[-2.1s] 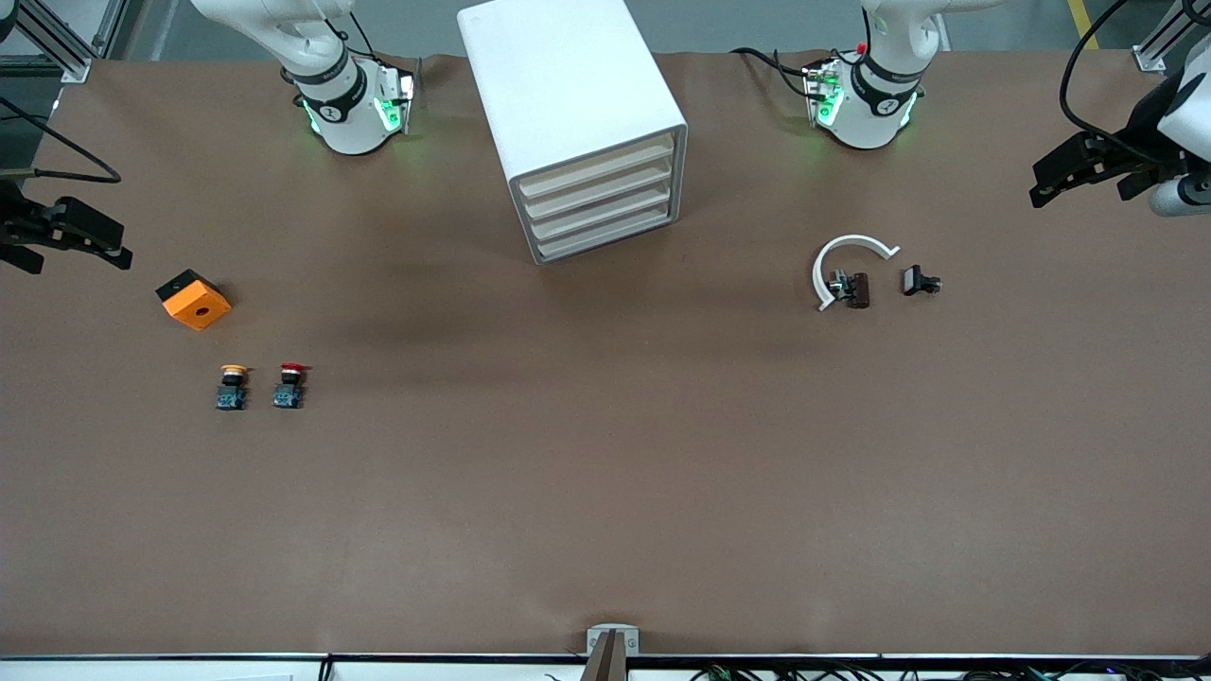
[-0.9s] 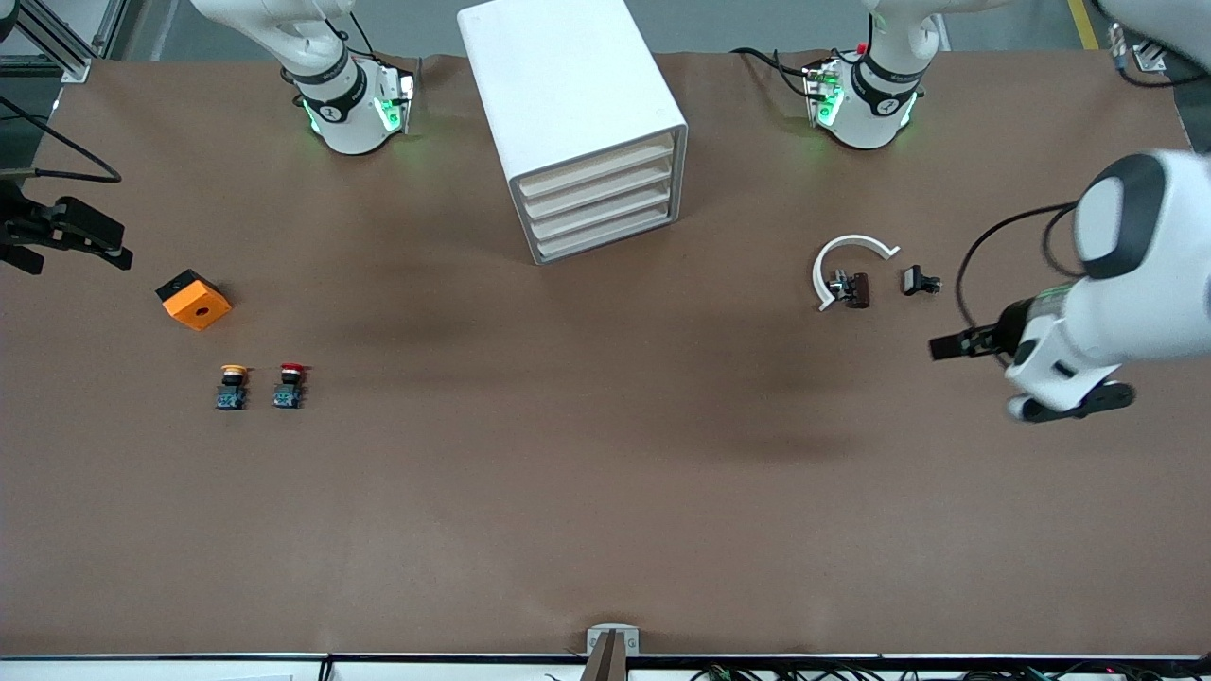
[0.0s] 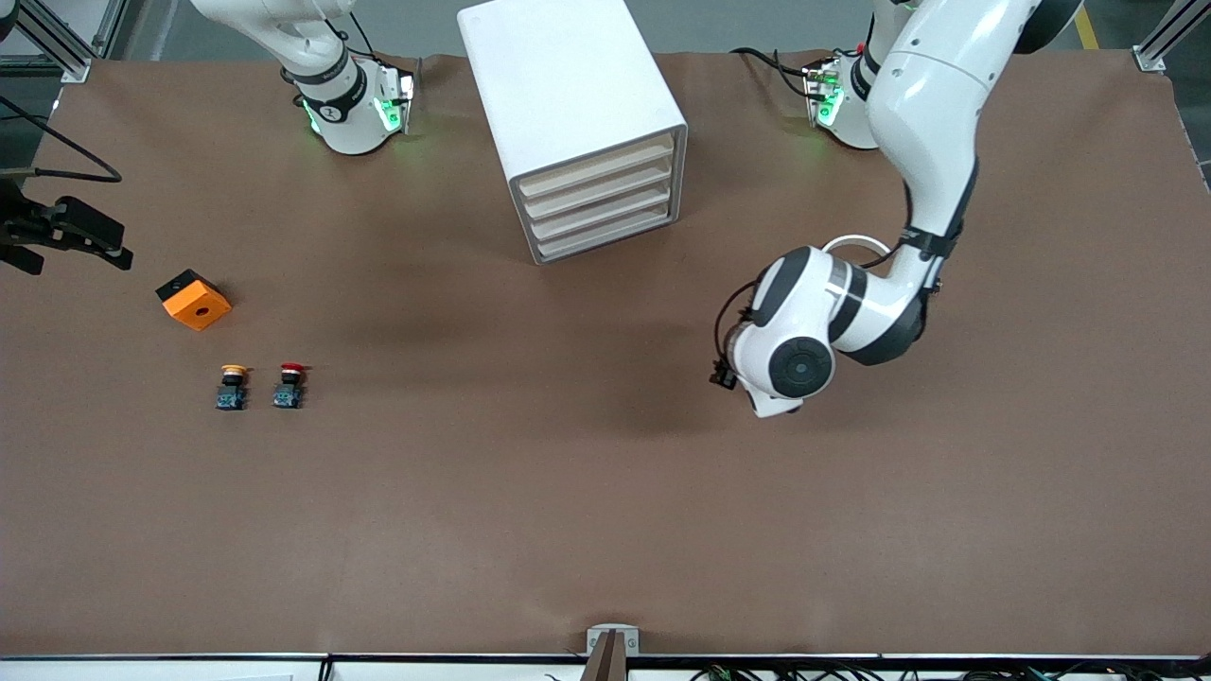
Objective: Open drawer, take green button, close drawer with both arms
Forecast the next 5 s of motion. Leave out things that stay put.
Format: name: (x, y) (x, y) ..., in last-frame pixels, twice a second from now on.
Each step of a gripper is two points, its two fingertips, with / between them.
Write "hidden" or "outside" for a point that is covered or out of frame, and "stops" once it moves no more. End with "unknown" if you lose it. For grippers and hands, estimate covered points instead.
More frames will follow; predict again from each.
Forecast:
white drawer: (598, 204) (598, 204) (598, 204) (598, 204) (598, 205) (611, 230) (615, 239) stops
robot's left gripper: (718, 362)/(742, 315) (661, 320)/(663, 272) (625, 248)/(621, 219) (613, 220)/(610, 200) (610, 205)/(609, 202) (632, 251)/(632, 247) (643, 291)/(636, 264) (712, 352)/(701, 309) (789, 388)/(791, 332) (820, 391)/(842, 333) (835, 385)/(877, 338)
robot's right gripper: (44, 267)/(126, 262) (44, 267)/(126, 262) (44, 267)/(127, 262) (44, 267)/(127, 262) (64, 271)/(146, 265) (161, 307)/(237, 297) (379, 274)/(445, 289) (521, 267)/(569, 300) (566, 254)/(604, 291) (583, 241)/(619, 276) (588, 241)/(624, 275)

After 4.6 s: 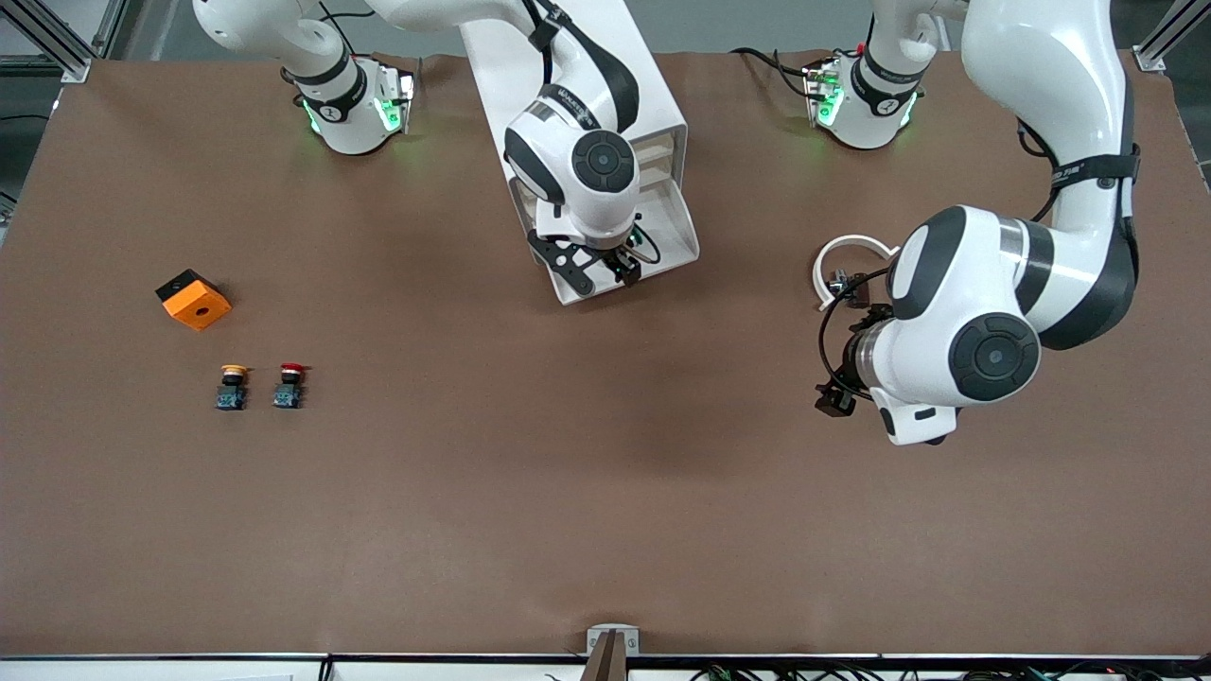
white drawer: (615, 240) (615, 240) (615, 240) (615, 240) (615, 240) (615, 240) (610, 230) (603, 217) (600, 209) stops
green push button: (617, 246) hidden hidden hidden hidden (460, 322) (418, 341) (361, 366) (333, 380) stops
robot's left gripper: (822, 389)/(851, 333) (839, 382)/(883, 337) (836, 378)/(883, 336) (832, 376)/(879, 335) (802, 374)/(859, 349) (717, 376)/(770, 365) (646, 332)/(694, 320) (621, 281)/(665, 265) (606, 234)/(648, 217) (603, 238)/(645, 218) (705, 374)/(749, 342)
robot's right gripper: (582, 240)/(618, 276) (591, 242)/(626, 275) (602, 253)/(620, 270) (610, 250)/(626, 265) (596, 255)/(613, 270) (492, 311)/(514, 325) (340, 380)/(367, 382) (322, 400)/(346, 399) (309, 398)/(332, 399) (323, 396)/(345, 397) (317, 395)/(349, 398)

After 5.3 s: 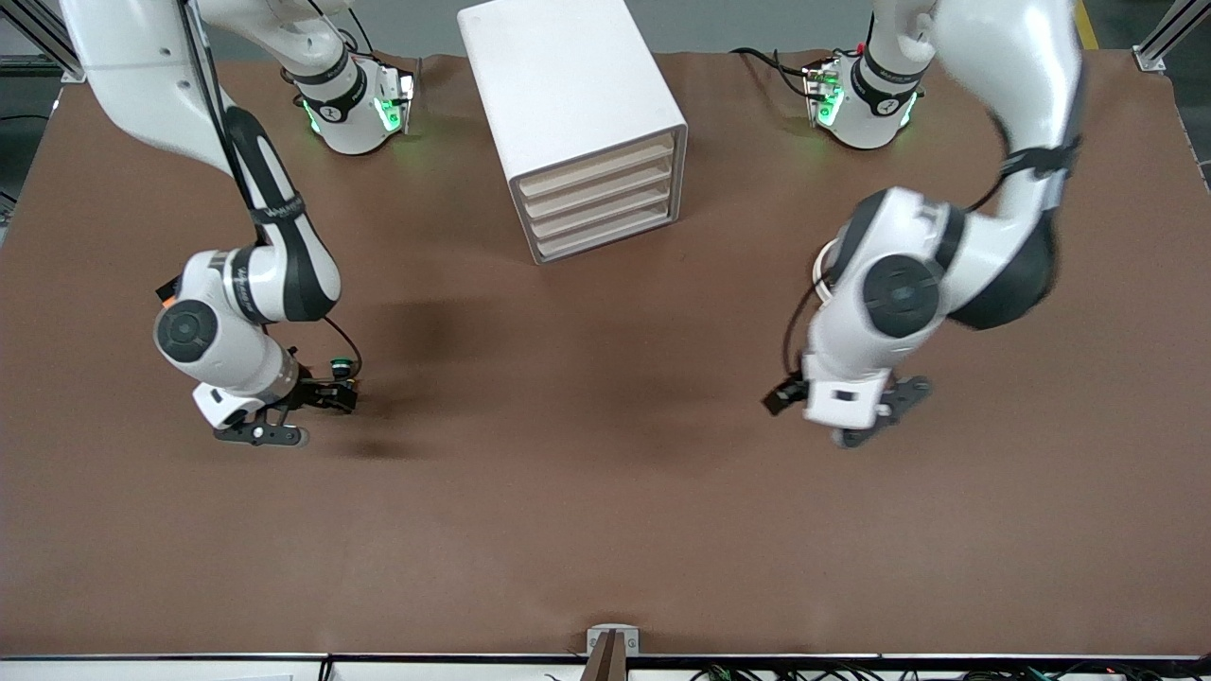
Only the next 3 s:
robot's left gripper: (782, 402)/(831, 367) (929, 365)/(991, 334) (999, 287)/(1072, 271) (1020, 236)/(1099, 229) (1027, 235)/(1106, 228) stops
robot's right gripper: (293, 404)/(343, 407) (228, 341)/(289, 342) (118, 280)/(190, 279) (85, 278)/(162, 280) stops

